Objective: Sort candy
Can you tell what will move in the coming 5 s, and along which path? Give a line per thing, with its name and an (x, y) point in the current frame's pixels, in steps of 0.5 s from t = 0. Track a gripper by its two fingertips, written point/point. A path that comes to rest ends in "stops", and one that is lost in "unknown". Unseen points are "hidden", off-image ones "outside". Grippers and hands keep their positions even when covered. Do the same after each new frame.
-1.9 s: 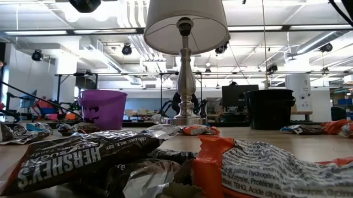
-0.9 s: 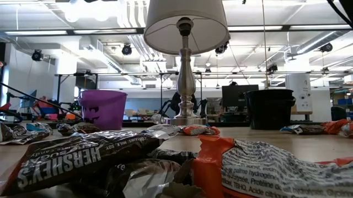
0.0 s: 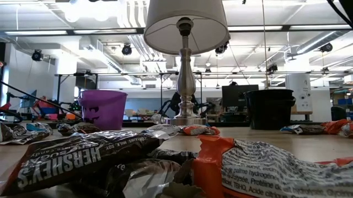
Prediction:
robot's right gripper: outside outside outside outside outside outside/(163, 1) (171, 4)/(176, 9) (177, 3)/(180, 10) (198, 19)/(200, 26) (232, 54)/(240, 54) (285, 62)/(297, 59)

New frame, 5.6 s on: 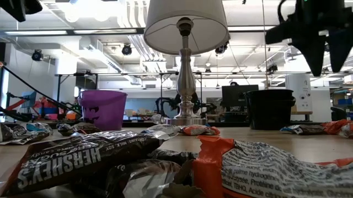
small orange wrapped candy: (349, 130) (349, 130) (349, 130) (349, 130) hidden hidden (345, 111) (242, 29) hidden hidden hidden
robot's left gripper: (19, 19)/(8, 10) (37, 20)/(30, 13) (37, 20)/(30, 13) (37, 20)/(30, 13) (37, 19)/(30, 12) (37, 19)/(30, 12) (36, 19)/(30, 12) (32, 18)/(23, 10) outside outside outside
robot's right gripper: (322, 77)/(338, 73) (338, 106)/outside (344, 118)/outside (340, 123)/outside (348, 132)/outside outside (343, 115)/(344, 115) (240, 31)/(240, 32) outside outside outside

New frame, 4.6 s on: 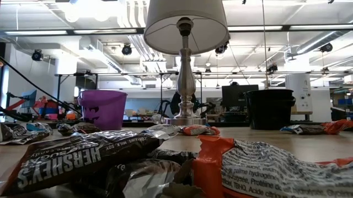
small orange wrapped candy: hidden hidden hidden hidden hidden hidden hidden hidden hidden (87, 18) (90, 38)
robot's left gripper: outside outside outside outside outside outside outside outside outside (85, 11)/(85, 11) (86, 46)/(86, 46)
robot's right gripper: outside outside outside outside outside outside outside outside outside outside/(162, 15) (176, 23)/(185, 36)

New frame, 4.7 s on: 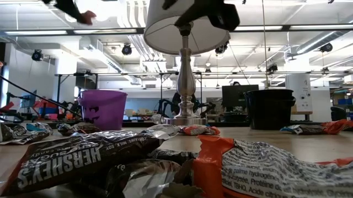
small orange wrapped candy: (87, 18) (93, 51) (99, 74) hidden hidden hidden hidden hidden hidden hidden hidden
robot's left gripper: (85, 22)/(85, 22) (89, 57)/(89, 57) (95, 77)/(95, 77) (100, 86)/(101, 88) (104, 68)/(105, 68) (93, 58)/(93, 55) (84, 78)/(87, 73) (80, 104)/(84, 101) (83, 121)/(87, 120) (85, 129)/(88, 129) (93, 123)/(93, 123)
robot's right gripper: (166, 15)/(175, 28) (190, 35)/(199, 46) (218, 52)/(224, 59) (243, 62)/(247, 66) (233, 64)/(238, 66) (227, 63)/(234, 67) stops

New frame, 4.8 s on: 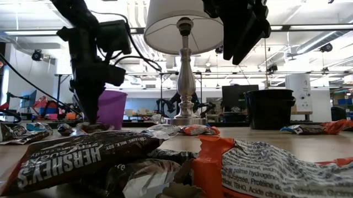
brown wrapped candy: (93, 129) (92, 129) (90, 129) (91, 129) (92, 130) (92, 130) (87, 101) hidden hidden hidden hidden
robot's left gripper: (94, 123)/(94, 123) (92, 124)/(92, 124) (92, 118)/(92, 118) (92, 114)/(92, 114) (95, 122)/(93, 119) (91, 135)/(89, 135) (87, 110)/(87, 110) (55, 62)/(55, 62) outside outside outside

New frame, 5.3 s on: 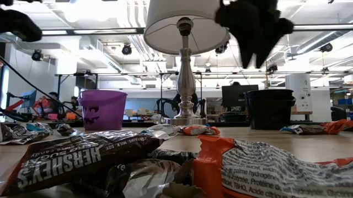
orange wrapped candy: hidden hidden hidden hidden hidden hidden hidden hidden hidden (288, 22) (221, 5)
robot's left gripper: outside (15, 53)/outside (60, 22)/(50, 20) (61, 19)/(54, 16) (61, 22)/(58, 18) (61, 22)/(58, 18) (61, 22)/(59, 17) (61, 22)/(59, 17) (63, 19)/(60, 13) (73, 17)/(70, 9) (96, 16)/(95, 11)
robot's right gripper: (246, 71)/(257, 70) (302, 101)/(314, 94) (349, 106)/outside outside outside outside outside outside outside (300, 41)/(300, 42) (217, 13)/(217, 13)

